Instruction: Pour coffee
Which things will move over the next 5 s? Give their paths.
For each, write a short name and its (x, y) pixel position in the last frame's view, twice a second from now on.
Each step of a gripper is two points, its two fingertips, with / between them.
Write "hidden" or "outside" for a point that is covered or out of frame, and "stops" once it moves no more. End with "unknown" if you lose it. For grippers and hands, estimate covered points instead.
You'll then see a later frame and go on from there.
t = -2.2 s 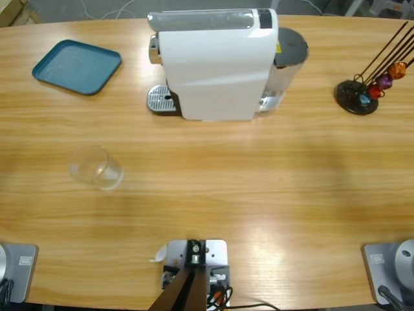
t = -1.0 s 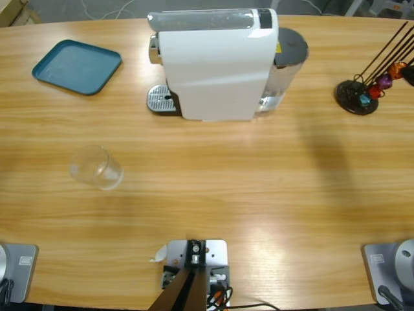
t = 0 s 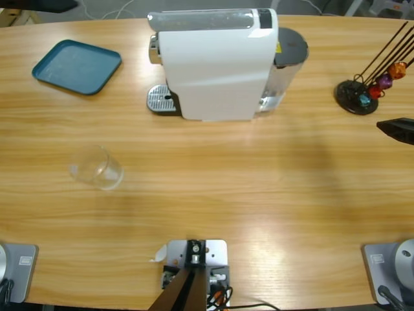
silver coffee machine lever: (201, 20) (201, 20) (201, 20) (201, 19) (238, 8) (246, 5) stops
robot's left gripper: outside (129, 14)/outside (141, 8)/(141, 8) (140, 4)/(140, 4) outside (74, 6)/(88, 23) (7, 92)/(19, 152) (18, 96)/(32, 154) (23, 93)/(38, 148) (23, 93)/(38, 147) (26, 99)/(40, 151)
robot's right gripper: (394, 125)/outside (385, 129)/outside (386, 128)/outside (386, 129)/outside (386, 129)/outside (403, 78)/outside (405, 79)/outside (385, 77)/(407, 79) (387, 76)/(402, 77) (394, 77)/(400, 77) (390, 76)/(402, 77)

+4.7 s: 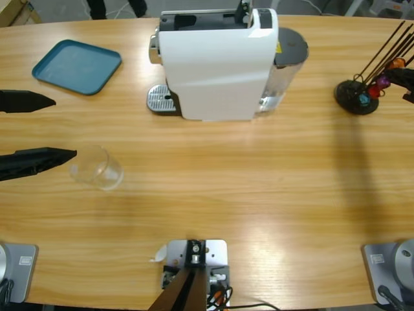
robot's left gripper: (25, 96)/(39, 150) (27, 101)/(41, 153) (28, 103)/(43, 154) (29, 105)/(43, 156) (34, 113)/(47, 164) (34, 112)/(47, 163) (34, 111)/(47, 161) (34, 111)/(47, 161) (35, 114)/(49, 164) (36, 114)/(50, 163) (38, 116)/(52, 167)
robot's right gripper: (391, 76)/(404, 77) (393, 74)/(402, 75) (401, 75)/(401, 75) (391, 74)/outside (393, 73)/outside (394, 67)/outside (392, 70)/outside (392, 76)/(404, 77) (397, 77)/(403, 77) outside outside

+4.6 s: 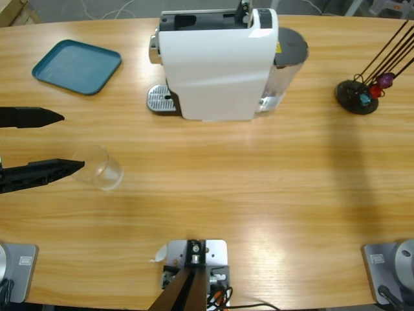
orange coffee capsule: hidden hidden hidden (128, 20) (153, 18) (172, 16) hidden hidden hidden hidden hidden
silver coffee machine lever: (246, 5) hidden hidden hidden hidden hidden hidden hidden (246, 5) (244, 5) (223, 7)
robot's left gripper: (36, 113)/(50, 162) (39, 116)/(52, 166) (40, 120)/(54, 169) (41, 124)/(55, 173) (43, 128)/(57, 176) (44, 131)/(58, 179) (44, 131)/(58, 178) (44, 130)/(58, 178) (31, 125)/(46, 171) (20, 126)/(33, 174) (20, 126)/(33, 174)
robot's right gripper: outside outside outside (155, 29)/(161, 23) (184, 18)/(189, 13) (185, 25)/(190, 20) (184, 28)/(199, 12) (165, 26)/(165, 26) outside outside outside

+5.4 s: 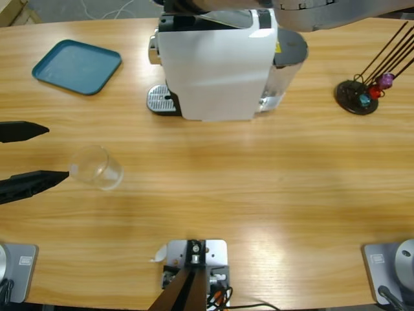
clear glass cup: (96, 168) (96, 168) (96, 168) (96, 168) (96, 168) (96, 168) (96, 168) (93, 162) (90, 154) (99, 135) (118, 108)
silver coffee machine lever: (204, 9) (203, 13) (202, 16) (201, 20) stops
robot's left gripper: (19, 127)/(33, 175) (15, 122)/(33, 164) (16, 123)/(34, 162) outside/(21, 151) (0, 151)/(26, 179) (41, 162)/(76, 180) (71, 170)/(108, 184) (81, 172)/(99, 175) (93, 174)/(93, 174) (108, 127)/(108, 127) (118, 80)/(118, 80)
robot's right gripper: (163, 3)/(163, 3) (163, 14)/(163, 14) (160, 32)/(169, 33) (160, 1)/outside (231, 98)/(280, 64) (269, 127)/(313, 94) (294, 138)/(334, 104) (297, 137)/(337, 103) (299, 139)/(339, 103) (302, 136)/(342, 98) (305, 138)/(345, 100)

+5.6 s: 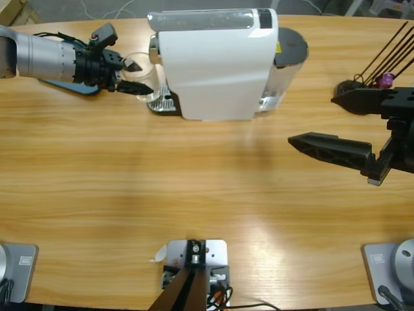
clear glass cup: (141, 76) (151, 80) (154, 82) (154, 84) stops
robot's left gripper: (137, 74)/(137, 74) (149, 77)/(149, 77) (146, 70)/(155, 95) (146, 71)/(154, 102) (119, 69)/(129, 100) (64, 103)/(84, 135) (56, 105)/(78, 135) stops
robot's right gripper: (306, 139)/(346, 101) (306, 139)/(346, 101) (306, 139)/(346, 101) (306, 139)/(346, 101) (328, 115)/(348, 96) outside outside (271, 3)/(271, 3) (272, 5)/(272, 5) (267, 3)/(267, 3) (266, 8)/(266, 8)

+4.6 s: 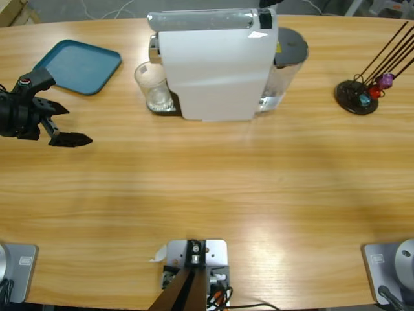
robot's left gripper: (58, 107)/(79, 136) (57, 107)/(78, 136) (57, 106)/(78, 135) (57, 107)/(78, 136) (57, 107)/(78, 137) (52, 102)/(74, 132) (51, 97)/(73, 131) (37, 89)/(62, 123) (50, 61)/(75, 96) (61, 58)/(83, 96) (63, 67)/(84, 105)
robot's right gripper: (267, 3)/(267, 3) (267, 10)/(267, 10) outside outside outside (285, 19)/(333, 3) (379, 127)/(410, 95) (398, 175)/outside (400, 164)/outside (401, 158)/outside (391, 157)/outside

